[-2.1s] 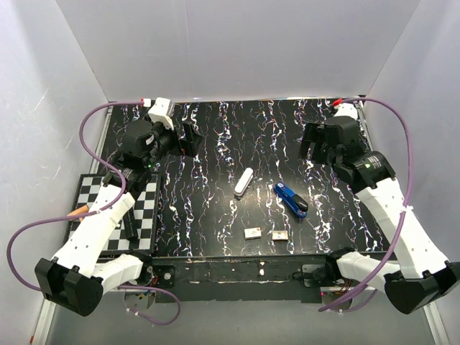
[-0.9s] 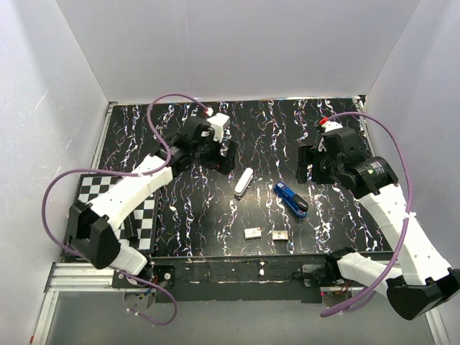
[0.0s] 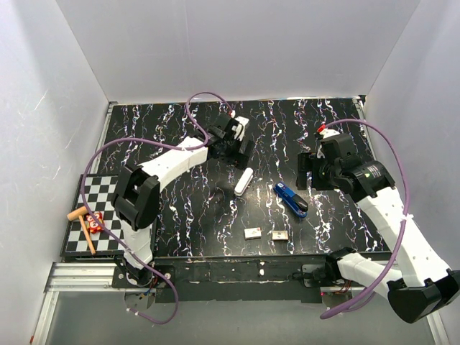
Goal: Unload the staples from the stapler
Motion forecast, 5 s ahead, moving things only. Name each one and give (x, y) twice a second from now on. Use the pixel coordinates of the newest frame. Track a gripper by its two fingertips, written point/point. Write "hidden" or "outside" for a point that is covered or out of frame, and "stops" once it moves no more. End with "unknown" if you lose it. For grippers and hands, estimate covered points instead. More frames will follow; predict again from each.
white stapler: (244, 182) (244, 182) (244, 182) (244, 182) (244, 182) (243, 182) (242, 183) (243, 187) (242, 204) (240, 214) (239, 217)
robot's left gripper: (224, 159)/(246, 167) (230, 164)/(252, 175) (234, 169)/(255, 178) (236, 169)/(255, 180) (240, 172)/(254, 180) (244, 176)/(249, 179) (241, 179)/(246, 182) (248, 179)/(253, 183) (250, 198)/(252, 204) (250, 211)/(249, 217) (250, 212)/(249, 218)
robot's right gripper: (298, 183)/(323, 182) (296, 185)/(320, 184) (295, 186)/(318, 185) (294, 186)/(317, 186) (293, 186)/(317, 186) (293, 186)/(316, 186) (293, 187)/(315, 186) (288, 189)/(308, 186) (274, 199)/(284, 190) (258, 210)/(262, 198) (251, 214)/(253, 204)

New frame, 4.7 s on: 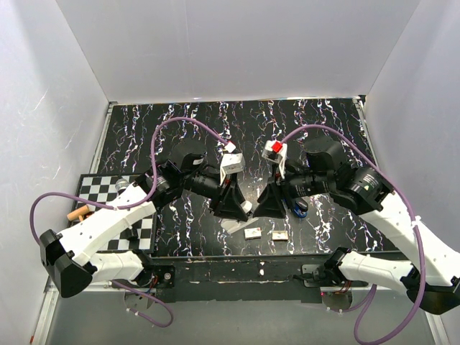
white stapler: (239, 217) (239, 217) (240, 217) (240, 214) (239, 211) (241, 204) (236, 197) (231, 185) (225, 172) stops
robot's left gripper: (249, 212)/(248, 218) (250, 211)/(250, 217) (252, 210)/(251, 216) (250, 201)/(250, 208) (251, 194)/(251, 200) (249, 190)/(251, 196) (241, 183)/(245, 188) (232, 169)/(237, 173) (224, 158)/(230, 160) stops
robot's right gripper: (253, 212)/(257, 201) (249, 214)/(251, 207) (251, 212)/(251, 209) (258, 221)/(259, 218) (257, 222)/(258, 219) (261, 209)/(262, 206) (264, 186)/(264, 186) (244, 171)/(244, 171) (237, 160)/(237, 160) (227, 163)/(227, 163) (227, 172)/(227, 172)

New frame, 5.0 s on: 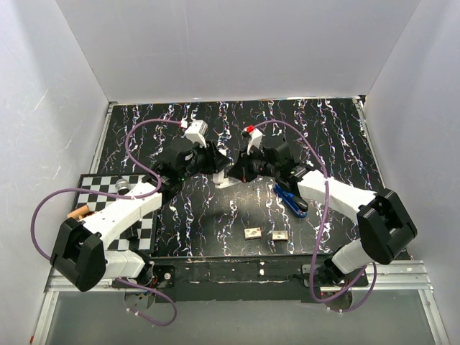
white stapler: (224, 172) (221, 172) (220, 174) (217, 177) (216, 178) stops
robot's right gripper: (228, 173)/(228, 173) (223, 175)/(223, 175) (221, 177)/(221, 177) (217, 184)/(217, 184) (215, 185)/(215, 185) stops

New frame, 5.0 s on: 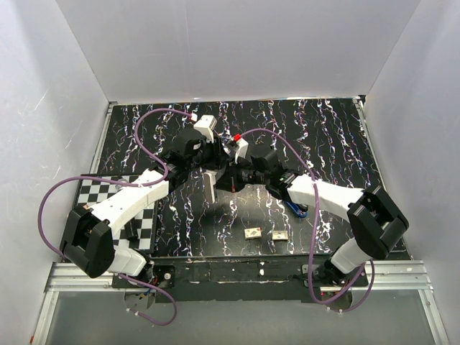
white stapler: (213, 178) (218, 169) (219, 169) (224, 178) (227, 183) (228, 185) (229, 185) (229, 185) (229, 183) (230, 178) (232, 173)
robot's left gripper: (222, 156)/(228, 157) (222, 156)/(228, 157) (223, 154)/(228, 156) (232, 166)/(236, 170) (238, 175)/(240, 180) (238, 174)/(241, 179) (240, 175)/(243, 179) (241, 175)/(243, 180) (239, 174)/(242, 178) (240, 167)/(243, 170) (242, 161)/(245, 163)
robot's right gripper: (214, 185)/(214, 185) (229, 185)/(232, 183) (245, 181)/(249, 179) (244, 165)/(247, 163) (246, 166)/(251, 162) (244, 172)/(249, 168) (242, 173)/(247, 169) (242, 174)/(247, 170) (240, 172)/(245, 168) (240, 163)/(244, 159) (242, 156)/(247, 152)

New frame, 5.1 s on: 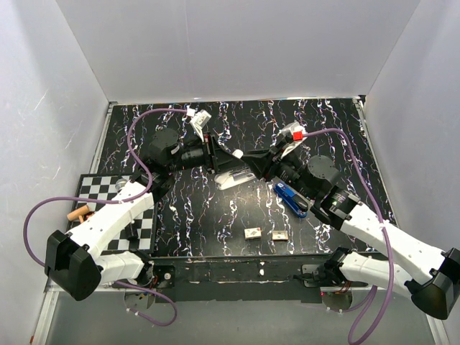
white stapler: (232, 172) (230, 176) (227, 181) (220, 175) (212, 167) (219, 170) (225, 179) (226, 184) (227, 191) (234, 203) (235, 198)
robot's left gripper: (242, 161)/(245, 163) (239, 168)/(242, 170) (238, 171)/(241, 174) (226, 163)/(232, 166) (213, 152)/(219, 153) (220, 155)/(226, 155) (229, 165)/(234, 166) (236, 172)/(238, 174) (239, 182)/(240, 187) (249, 198)/(248, 203) (248, 202)/(249, 208)
robot's right gripper: (243, 155)/(248, 152) (243, 163)/(248, 160) (247, 179)/(253, 176) (251, 181)/(256, 178) (248, 190)/(254, 188) (240, 189)/(240, 189) (235, 189)/(235, 189) (233, 190)/(233, 190) (233, 195)/(233, 195) (238, 210)/(238, 210) (241, 214)/(241, 214)

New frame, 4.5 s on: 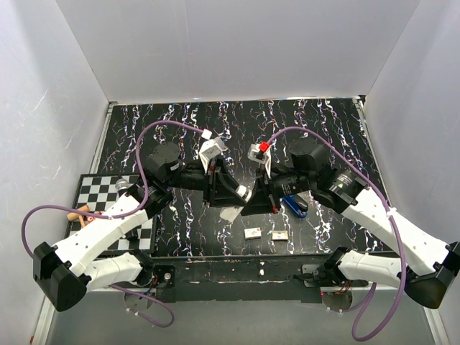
white stapler: (234, 203) (235, 197) (236, 191) (214, 166) (202, 153) (195, 157) stops
robot's left gripper: (249, 199)/(248, 204) (248, 202)/(249, 208) (246, 182)/(250, 187) (213, 156)/(220, 158) (200, 145)/(206, 146) (193, 154)/(199, 155) (190, 153)/(198, 153) (187, 152)/(200, 153) (184, 138)/(199, 138) (191, 152)/(207, 152) (196, 167)/(212, 170)
robot's right gripper: (238, 211)/(238, 211) (241, 213)/(241, 213) (251, 197)/(251, 197) (252, 195)/(252, 195) (246, 201)/(246, 201) (242, 201)/(242, 201) (239, 202)/(239, 202) (239, 203)/(240, 203) (243, 202)/(247, 200) (257, 196)/(272, 191) (285, 189)/(303, 188)

